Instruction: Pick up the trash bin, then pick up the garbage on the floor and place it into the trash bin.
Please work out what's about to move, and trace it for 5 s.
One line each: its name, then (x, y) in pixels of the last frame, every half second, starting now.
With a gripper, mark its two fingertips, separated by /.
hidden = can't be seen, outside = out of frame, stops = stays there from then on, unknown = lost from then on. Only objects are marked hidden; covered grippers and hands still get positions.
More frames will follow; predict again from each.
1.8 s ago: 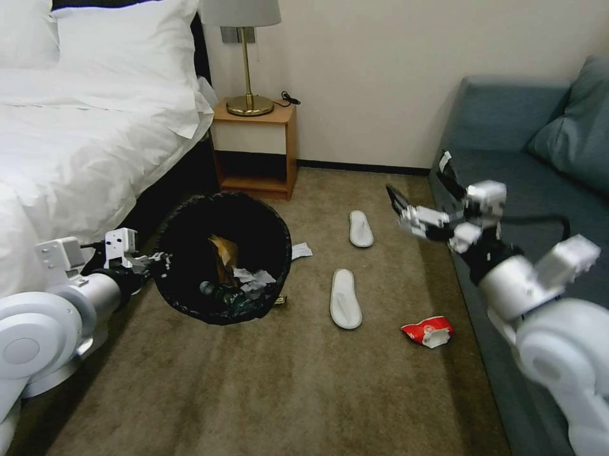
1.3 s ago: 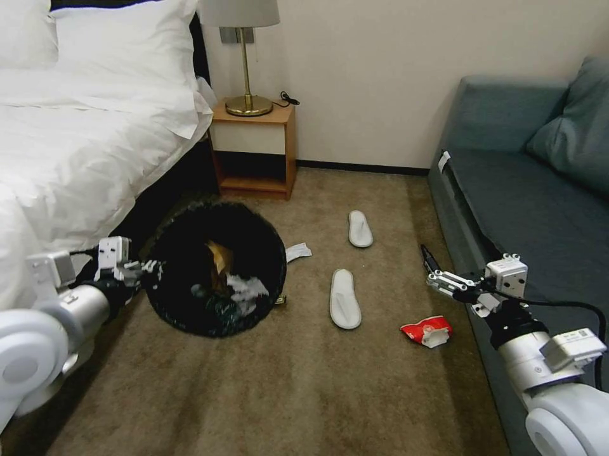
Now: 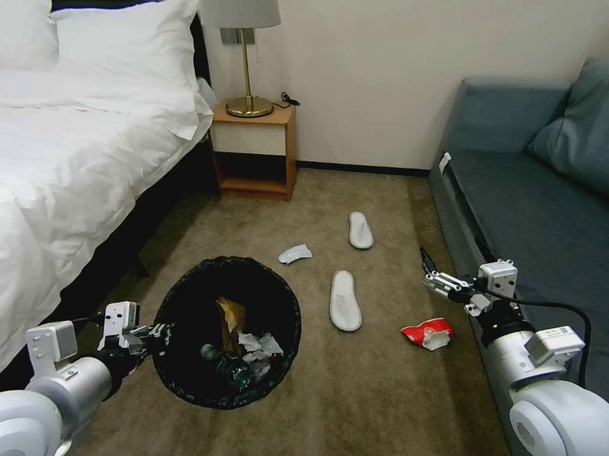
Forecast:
trash bin with black liner: (227, 333) (231, 329) (235, 319) (236, 297) (235, 280) stops
red and white paper bag: (428, 333) (438, 360) (446, 382) (449, 391) (449, 391) (449, 391) (449, 391) (449, 391) (449, 391) (449, 390) (443, 373)
white slipper: (345, 301) (348, 323) (351, 341) (351, 350) stops
robot's left gripper: (177, 320)/(178, 320) (183, 316)/(184, 316) (185, 309)/(186, 309) (185, 278)/(186, 278) (184, 266)/(185, 266) (186, 264)/(188, 263) stops
robot's right gripper: (477, 241)/(423, 250) (474, 243)/(421, 252) (472, 249)/(419, 258) (471, 287)/(422, 289) (474, 351)/(431, 338) (474, 381)/(436, 357) (489, 392)/(453, 365) (487, 412)/(454, 383) (466, 409)/(436, 383) (453, 403)/(436, 387) (448, 386)/(447, 385)

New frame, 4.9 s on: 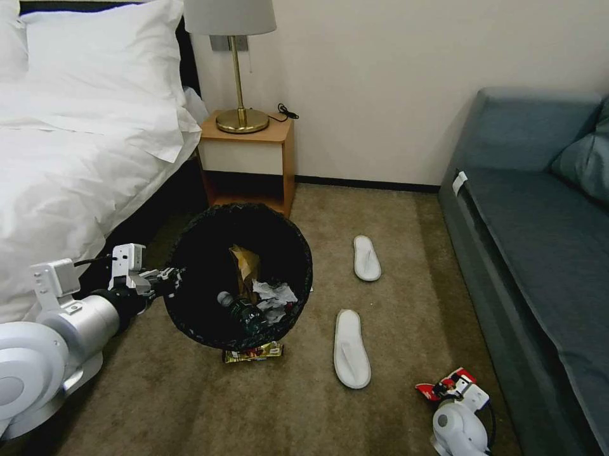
trash bin with black liner: (238, 277) (242, 275) (246, 273) (249, 271) (253, 271) (256, 271) (257, 267) (256, 264) (252, 262) (244, 256) (239, 246)
red and white paper bag: (448, 389) (424, 312) (400, 235) (376, 159) (324, 190) (271, 220) (263, 264) (277, 282) (276, 278) (267, 272) (262, 264)
robot's left gripper: (189, 266)/(191, 265) (192, 267)/(193, 267) (193, 262)/(194, 262) (204, 259)/(205, 259) (218, 261)/(219, 260) (215, 263)/(216, 263) (213, 257)/(215, 257) (211, 253)/(213, 253) (208, 251)/(209, 251) (197, 249)/(198, 249) (190, 237)/(192, 237)
robot's right gripper: (448, 390)/(444, 386) (450, 340)/(450, 340) (431, 229)/(431, 229) (368, 161)/(368, 161) (280, 185)/(280, 185) (256, 222)/(246, 233) (263, 208)/(233, 240) (274, 188)/(236, 224) (298, 159)/(257, 188) (388, 108)/(343, 110) (406, 232)/(372, 230)

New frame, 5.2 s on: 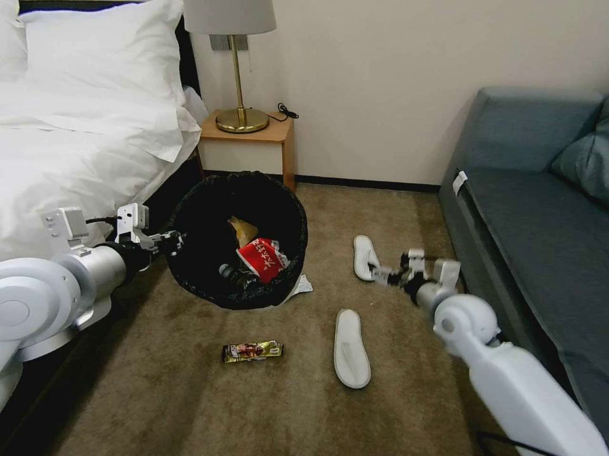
trash bin with black liner: (238, 241) (243, 238) (244, 239) (246, 240) (247, 241) (247, 241) (246, 241) (245, 241) (248, 251) (251, 260) (254, 268)
red and white paper bag: (261, 259) (267, 258) (269, 259) (271, 260) (272, 261) (272, 261) (271, 261) (270, 261) (272, 268) (275, 274) (277, 280)
white slipper: (351, 350) (351, 350) (351, 350) (351, 350) (351, 350) (356, 327) (361, 304) (366, 281) (324, 232) (281, 183) (254, 177)
robot's left gripper: (191, 235)/(192, 234) (196, 231)/(197, 231) (198, 231)/(199, 231) (200, 232)/(201, 232) (201, 233)/(202, 233) (200, 234)/(201, 233) (200, 233)/(201, 233) (199, 234)/(200, 234) (202, 241)/(203, 241) (207, 250)/(209, 250) (211, 260)/(212, 260)
robot's right gripper: (402, 259)/(369, 257) (380, 308)/(350, 306) (363, 322)/(334, 322) (367, 341)/(338, 342) (358, 345)/(333, 347) (349, 348)/(340, 348) (346, 346)/(346, 346) (366, 273)/(366, 273) (366, 160)/(366, 160) (307, 110)/(307, 110) (261, 186)/(261, 186)

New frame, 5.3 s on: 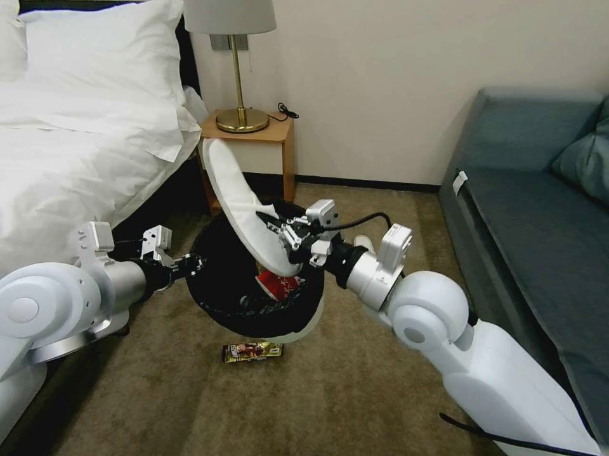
trash bin with black liner: (255, 270) (256, 269) (250, 263) (238, 251) (225, 238) (224, 231) (232, 227) (241, 230) (247, 234) (252, 236) (253, 238)
white slipper: (250, 211) (249, 231) (245, 249) (233, 240) (222, 228) (221, 222) (229, 219) (240, 222) (246, 226) (251, 229) (252, 230)
robot's left gripper: (211, 261)/(213, 261) (212, 260)/(214, 260) (209, 257)/(210, 257) (192, 244)/(193, 244) (178, 232)/(179, 232) (178, 226)/(179, 226) (187, 223)/(188, 222) (195, 223)/(196, 223) (200, 225)/(201, 225) (204, 227)/(205, 227) (204, 228)/(205, 228)
robot's right gripper: (260, 216)/(260, 216) (260, 199)/(243, 209) (276, 178)/(233, 199) (335, 118)/(290, 124) (393, 169)/(355, 172) (364, 251)/(338, 264) (326, 293)/(311, 317) (295, 309)/(280, 333) (292, 319)/(274, 339) (281, 337)/(263, 357) (283, 345)/(265, 365)

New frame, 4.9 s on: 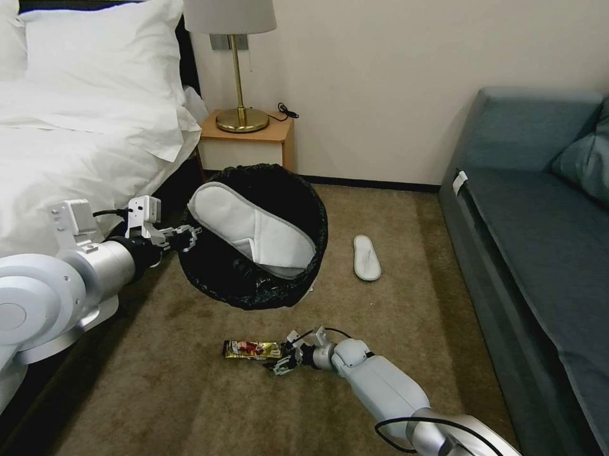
trash bin with black liner: (253, 237) (254, 239) (255, 239) (255, 239) (251, 237) (250, 242) (248, 247) (252, 261) (280, 308) (277, 304) (268, 290)
white slipper: (252, 230) (253, 231) (254, 232) (254, 232) (250, 229) (249, 234) (247, 239) (251, 252) (280, 296) (277, 291) (268, 277)
gold snack wrapper: (254, 350) (253, 350) (255, 335) (261, 329) (282, 317) (326, 265) (370, 213) (392, 166) (324, 142) (285, 198) (272, 215)
robot's left gripper: (204, 228)/(205, 228) (205, 230)/(206, 229) (205, 230)/(207, 229) (205, 229)/(206, 229) (203, 228)/(204, 227) (199, 224)/(200, 224) (189, 227)/(190, 227) (207, 255)/(208, 255) (232, 292)/(233, 291) (229, 286)/(231, 286) (223, 277)/(224, 276)
robot's right gripper: (282, 344)/(264, 365) (283, 345)/(266, 363) (278, 345)/(270, 352) (275, 347)/(274, 347) (287, 336)/(287, 336) (319, 317)/(319, 317) (368, 280)/(368, 280) (403, 187)/(403, 187) (326, 202)/(326, 202) (301, 249)/(301, 250) (294, 264)/(294, 264)

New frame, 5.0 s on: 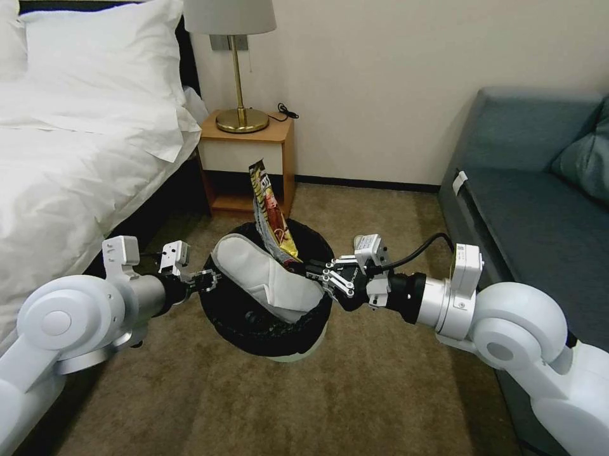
trash bin with black liner: (268, 290) (268, 287) (265, 282) (255, 271) (235, 257) (204, 240) (185, 227) (197, 235) (203, 239) stops
white slipper: (268, 277) (266, 272) (263, 265) (254, 257) (234, 246) (203, 230) (183, 218) (197, 226) (202, 231) stops
gold snack wrapper: (272, 215) (265, 264) (258, 301) (252, 293) (236, 281) (206, 266) (189, 255) (203, 262) (207, 266) stops
robot's left gripper: (223, 277)/(224, 276) (222, 272)/(223, 272) (222, 271)/(223, 270) (222, 273)/(223, 273) (195, 249)/(196, 249) (151, 229)/(152, 229) (138, 223)/(139, 223) (152, 229)/(153, 229) (156, 232)/(157, 232) stops
robot's right gripper: (294, 264)/(294, 264) (300, 242)/(284, 265) (308, 233)/(279, 274) (330, 172)/(293, 203) (415, 151)/(371, 155) (475, 205)/(428, 206) (469, 228)/(422, 229) (464, 228)/(418, 229) (456, 230)/(411, 230) (451, 232)/(406, 233) (448, 236)/(404, 238)

